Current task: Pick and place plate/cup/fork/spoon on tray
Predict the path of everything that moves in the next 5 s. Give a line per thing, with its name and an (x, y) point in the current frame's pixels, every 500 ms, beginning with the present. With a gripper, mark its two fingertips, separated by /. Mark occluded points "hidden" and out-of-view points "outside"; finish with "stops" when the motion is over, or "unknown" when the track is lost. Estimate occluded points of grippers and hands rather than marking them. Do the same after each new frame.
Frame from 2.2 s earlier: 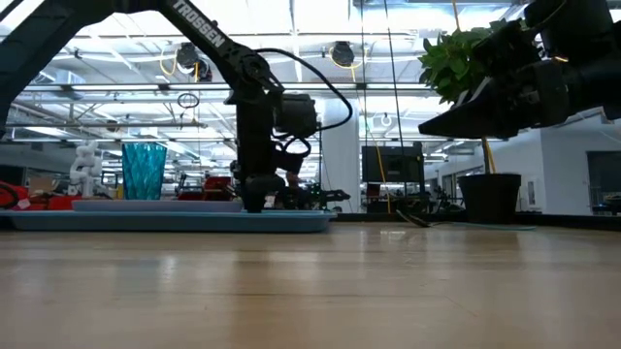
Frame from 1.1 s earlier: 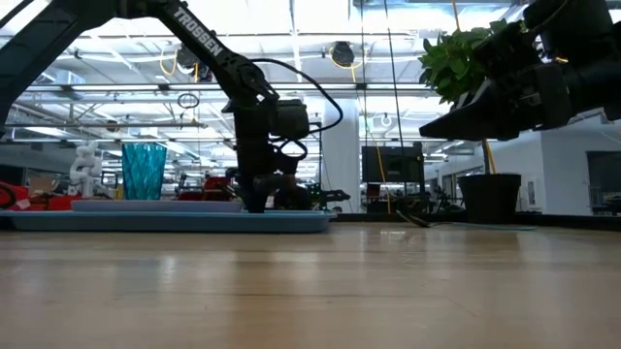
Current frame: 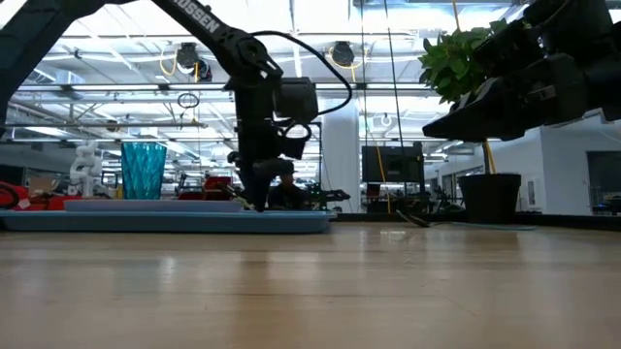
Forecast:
robot's left gripper: (261, 209)/(261, 210) (254, 216)/(254, 217) (250, 223)/(250, 223) (254, 224)/(254, 224) (269, 189)/(269, 189) (281, 206)/(281, 206) (271, 216)/(271, 216) (262, 219)/(263, 219) (268, 210)/(268, 210) (269, 219)/(269, 219) (266, 183)/(266, 183)
robot's right gripper: (429, 131)/(424, 133) (430, 133)/(425, 135) (432, 132)/(427, 134) (432, 132)/(427, 134) (434, 131)/(428, 133) (450, 126)/(442, 131) (457, 131)/(448, 135) (460, 131)/(451, 136) (461, 133)/(452, 137) (465, 133)/(456, 137) (468, 133)/(459, 138)

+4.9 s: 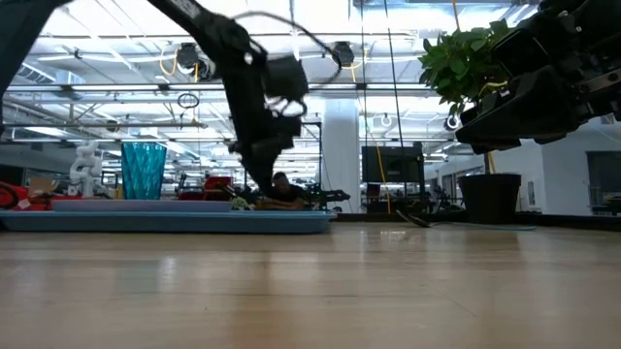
pale lavender plate: (142, 207) (142, 207) (147, 207) (159, 207) (164, 207) stops
robot's left gripper: (269, 195)/(269, 195) (209, 189)/(209, 189) (224, 212)/(224, 213) (243, 209)/(243, 209) (263, 178)/(263, 178) (266, 142)/(266, 142) (266, 138)/(266, 138) (252, 153)/(253, 153) (266, 97)/(266, 97) (258, 105)/(259, 105) (260, 102)/(260, 102)
robot's right gripper: (468, 133)/(459, 138) (474, 133)/(463, 138) (469, 132)/(459, 137) (465, 132)/(457, 137) (432, 141)/(431, 142) (442, 164)/(442, 156) (443, 200)/(441, 194) (446, 205)/(445, 200) (446, 208)/(447, 203) (446, 209)/(449, 207) (445, 230)/(449, 228)

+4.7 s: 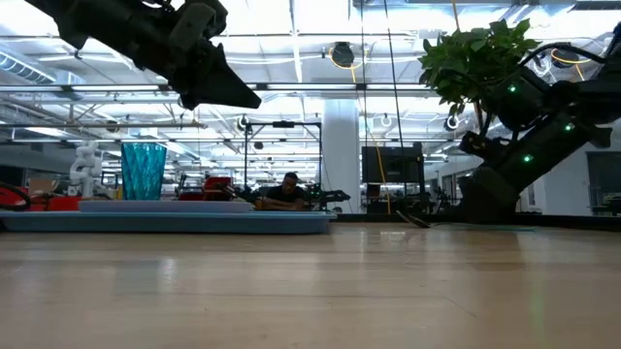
spoon with teal handle: (464, 224) (464, 224) (457, 218) (417, 159) (347, 115) (311, 124) (305, 152) (299, 180) hidden hidden hidden
robot's left gripper: (260, 102)/(260, 102) (259, 100)/(259, 100) (250, 115)/(251, 115) (216, 141)/(216, 141) (171, 106)/(171, 105) (158, 114)/(158, 113) (155, 112)/(155, 111) (155, 111)/(155, 111) (168, 86)/(167, 86) (168, 83)/(167, 83) (165, 80)/(165, 80)
robot's right gripper: (446, 217)/(450, 215) (447, 234)/(450, 233) (440, 226)/(440, 226) (392, 165)/(392, 165) (334, 99)/(335, 99) (284, 119)/(284, 119) (273, 159)/(273, 159) (290, 183)/(290, 183) (298, 190)/(298, 190) (292, 205)/(292, 205) (295, 214)/(296, 214)

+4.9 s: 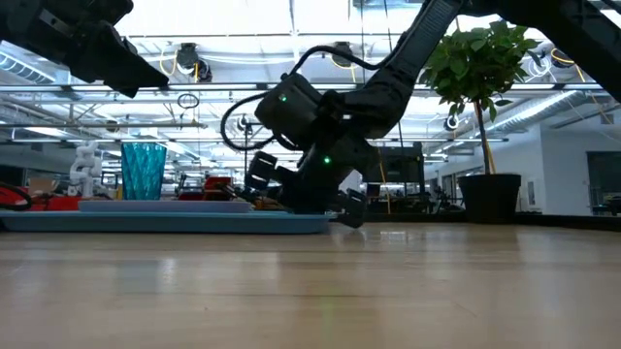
robot's left gripper: (165, 80)/(165, 80) (167, 76)/(167, 75) (173, 72)/(173, 72) (175, 60)/(175, 60) (182, 79)/(181, 79) (183, 95)/(182, 95) (184, 91)/(184, 91) (183, 95)/(183, 94) (183, 95)/(183, 94) (185, 97)/(185, 97) (183, 115)/(183, 115)
robot's right gripper: (292, 213)/(292, 213) (295, 214)/(298, 215) (280, 175)/(297, 179) (292, 102)/(298, 103) (362, 73)/(362, 73) (411, 88)/(411, 88) (441, 90)/(441, 90) (463, 88)/(463, 88) (478, 76)/(478, 76) (480, 89)/(480, 89) (479, 103)/(479, 103)

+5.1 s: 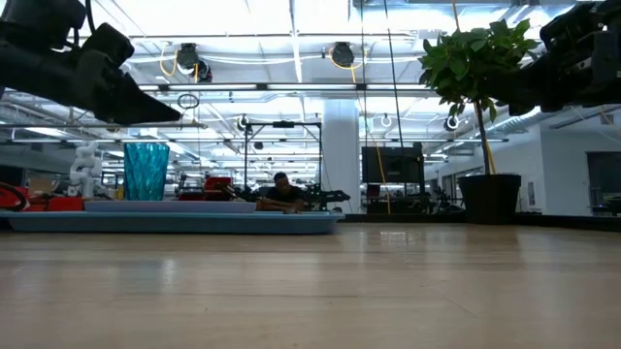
robot's left gripper: (180, 115)/(180, 114) (158, 125)/(158, 125) (148, 116)/(148, 116) (143, 81)/(143, 81) (128, 56)/(127, 56) (132, 72)/(132, 72) stops

